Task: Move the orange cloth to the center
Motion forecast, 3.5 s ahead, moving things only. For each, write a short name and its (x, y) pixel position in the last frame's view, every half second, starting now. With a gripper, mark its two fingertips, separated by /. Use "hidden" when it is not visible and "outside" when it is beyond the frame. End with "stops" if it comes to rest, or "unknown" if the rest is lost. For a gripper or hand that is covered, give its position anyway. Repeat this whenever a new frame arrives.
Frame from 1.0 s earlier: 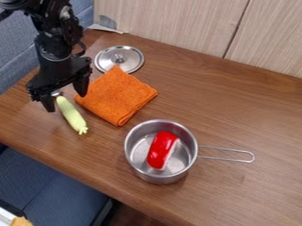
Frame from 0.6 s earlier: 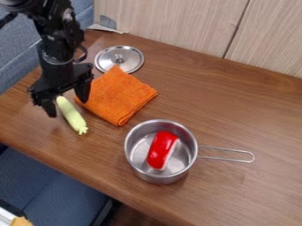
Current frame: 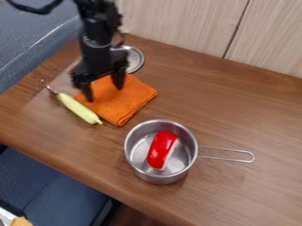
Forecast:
orange cloth: (117, 96) (117, 95) (120, 90) (143, 84) (192, 90) (201, 97) (210, 105) (219, 113)
spoon with light green handle: (74, 105) (69, 105) (65, 107) stops
black robot gripper: (90, 101)/(119, 89) (107, 98)/(135, 89) (111, 93)/(138, 85) (135, 87)/(161, 79) (183, 92)/(210, 87) (189, 91)/(219, 85) (195, 90)/(227, 83) (200, 88)/(235, 81)

